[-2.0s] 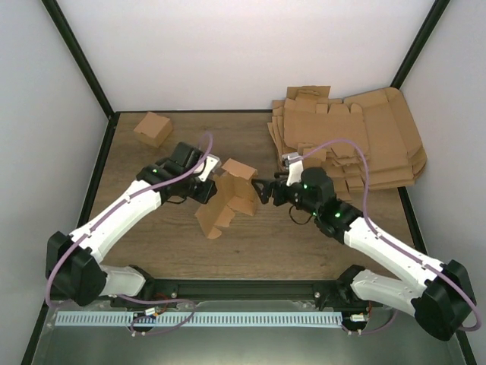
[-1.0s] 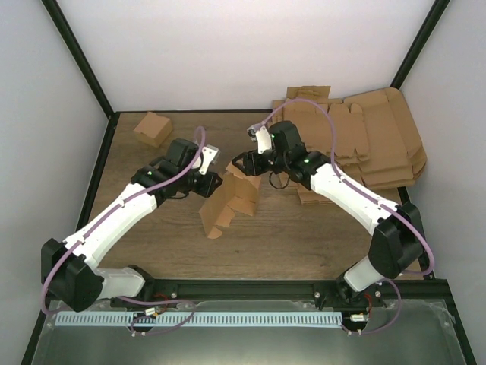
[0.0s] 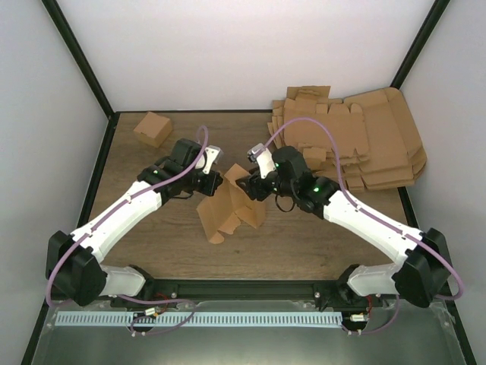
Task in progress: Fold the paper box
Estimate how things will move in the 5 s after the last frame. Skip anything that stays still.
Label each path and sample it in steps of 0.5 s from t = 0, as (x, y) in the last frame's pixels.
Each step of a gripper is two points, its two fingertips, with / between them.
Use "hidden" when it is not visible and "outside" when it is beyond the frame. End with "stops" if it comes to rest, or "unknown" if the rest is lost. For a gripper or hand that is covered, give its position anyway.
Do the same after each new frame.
brown cardboard box with flaps: (231, 203) (230, 204) (229, 204) (228, 204) (228, 204) (228, 204) (229, 206) (232, 208) (234, 210) (229, 215) (221, 222)
robot's left gripper: (221, 180)/(221, 180) (221, 180)/(222, 180) (221, 181)/(221, 181) (223, 181)/(223, 182) (223, 183)/(223, 183) (225, 181)/(225, 182) (224, 182)/(225, 183) (228, 183)/(229, 183) (231, 185)/(231, 185) (235, 181)/(236, 182) (235, 186)/(235, 186)
robot's right gripper: (236, 182)/(250, 172) (235, 184)/(246, 173) (236, 195)/(246, 186) (243, 190)/(253, 181) (241, 185)/(253, 174) (241, 187)/(257, 171) (248, 187)/(270, 170) (248, 187)/(266, 173) (249, 185)/(264, 174) (253, 191)/(263, 182) (251, 204)/(260, 195)

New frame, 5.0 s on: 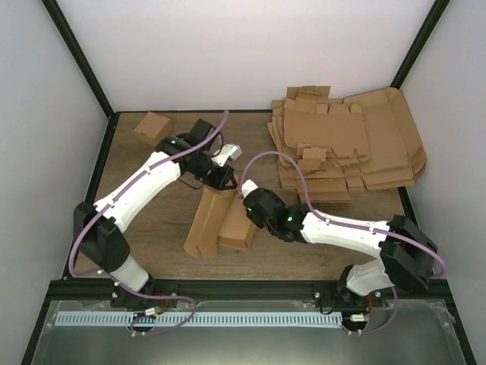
brown cardboard box with flaps: (221, 221) (220, 225) (221, 231) (226, 234) (231, 230) (234, 225) (238, 224) stops
robot's left gripper: (235, 186)/(235, 186) (234, 192)/(235, 193) (234, 202)/(234, 202) (238, 207)/(238, 208) (241, 202)/(241, 202) (243, 193)/(243, 193) (244, 191)/(245, 191) (241, 191)/(241, 191) (244, 193)/(244, 193) (245, 193)/(245, 193) (253, 194)/(254, 194)
robot's right gripper: (251, 203)/(260, 194) (250, 215)/(260, 206) (247, 231)/(258, 223) (242, 241)/(263, 225) (249, 228)/(272, 215) (244, 210)/(267, 196) (247, 197)/(264, 187) (246, 199)/(259, 191) (253, 211)/(269, 203) (252, 210)/(266, 203) (254, 214)/(264, 209)

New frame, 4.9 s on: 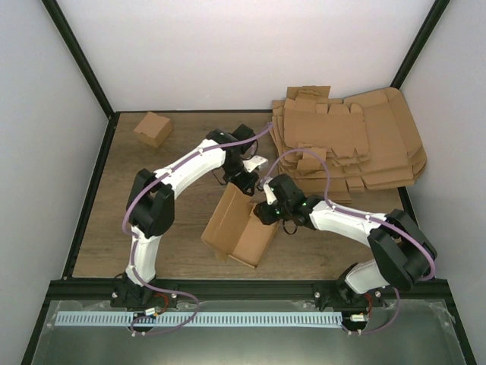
brown cardboard box with flaps: (240, 227) (238, 224) (236, 221) (235, 217) (236, 216) (237, 217) (238, 218) (240, 218) (243, 218) (242, 216) (241, 213)
robot's left gripper: (250, 194)/(251, 194) (251, 191)/(258, 194) (233, 133)/(258, 148) (184, 170)/(213, 179) (178, 196)/(205, 200) (206, 179)/(227, 191) (224, 185)/(237, 198) (225, 187)/(237, 199) (225, 185)/(236, 198) (224, 184)/(236, 197) (230, 183)/(241, 195)
robot's right gripper: (254, 212)/(264, 206) (256, 217)/(262, 213) (257, 216)/(263, 213) (259, 214)/(263, 213) (259, 214)/(264, 213) (258, 216)/(265, 214) (256, 220)/(271, 215) (262, 230)/(272, 226) (270, 227)/(271, 227) (262, 224)/(275, 220) (267, 227)/(274, 225)

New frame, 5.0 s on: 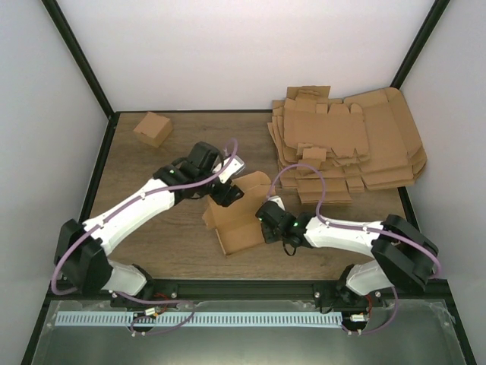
brown cardboard box with flaps: (241, 213) (243, 213) (244, 219) (232, 218) (238, 167) (236, 185) (233, 198) (228, 201) (224, 204) (226, 208) (228, 210)
robot's left gripper: (231, 183)/(243, 195) (234, 167)/(245, 176) (181, 142)/(200, 142) (206, 176)/(221, 178) (185, 162)/(207, 173) (187, 144)/(208, 152) (183, 151)/(206, 150) (166, 157)/(192, 154) (173, 168)/(199, 165) (175, 164)/(199, 159) (191, 173)/(211, 167)
robot's right gripper: (268, 227)/(274, 225) (272, 223)/(273, 223) (266, 215)/(267, 215) (251, 207)/(252, 206) (250, 163)/(251, 162) (243, 174)/(244, 173) (253, 199)/(254, 199) (256, 211)/(257, 211) (251, 207)/(254, 206) (245, 213)/(257, 207) (247, 222)/(261, 215)

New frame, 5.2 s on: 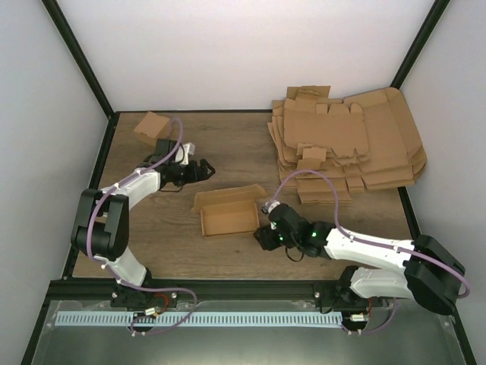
brown cardboard box with flaps: (229, 211) (230, 214) (233, 219) (234, 223) (234, 222) (233, 221) (233, 221) (233, 221) (235, 222) stops
robot's left gripper: (195, 176)/(214, 171) (199, 198)/(217, 193) (198, 218)/(215, 211) (205, 226)/(221, 217) (199, 214)/(215, 203) (210, 197)/(210, 197) (220, 196)/(221, 196) (226, 197)/(227, 197) (232, 198)/(233, 198) (233, 198)/(234, 198) (229, 195)/(234, 197)
robot's right gripper: (254, 235)/(268, 229) (259, 237)/(271, 235) (258, 214)/(270, 214) (248, 201)/(260, 200) (252, 192)/(263, 192) (274, 211)/(274, 211) (264, 221)/(265, 221) (260, 215)/(261, 215) (258, 213)/(258, 213) (258, 210)/(258, 210) (266, 217)/(267, 217)

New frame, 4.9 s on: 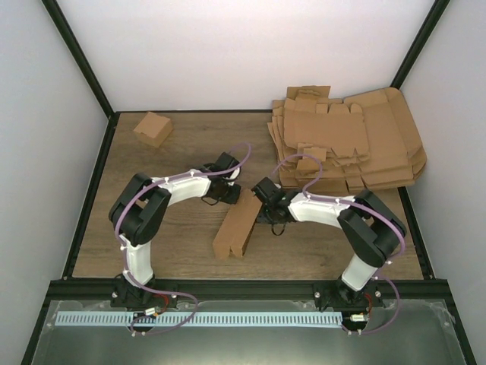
brown cardboard box with flaps: (238, 224) (238, 224) (239, 224) (240, 224) (240, 224) (243, 222) (247, 220) stops
robot's left gripper: (231, 196)/(234, 197) (220, 186)/(232, 190) (210, 199)/(234, 207) (248, 213)/(275, 229) (236, 213)/(254, 222) (237, 211)/(238, 211) (235, 196)/(236, 196) (238, 198)/(238, 199) (240, 204)/(240, 204) (239, 202)/(239, 202) (242, 200)/(242, 200)
robot's right gripper: (263, 215)/(264, 215) (270, 212)/(270, 212) (267, 203)/(270, 203) (260, 202)/(263, 201) (254, 200)/(257, 199) (259, 196)/(263, 195) (264, 205)/(274, 200) (256, 199)/(270, 186) (259, 196)/(271, 183) (262, 204)/(270, 191) (266, 198)/(269, 195)

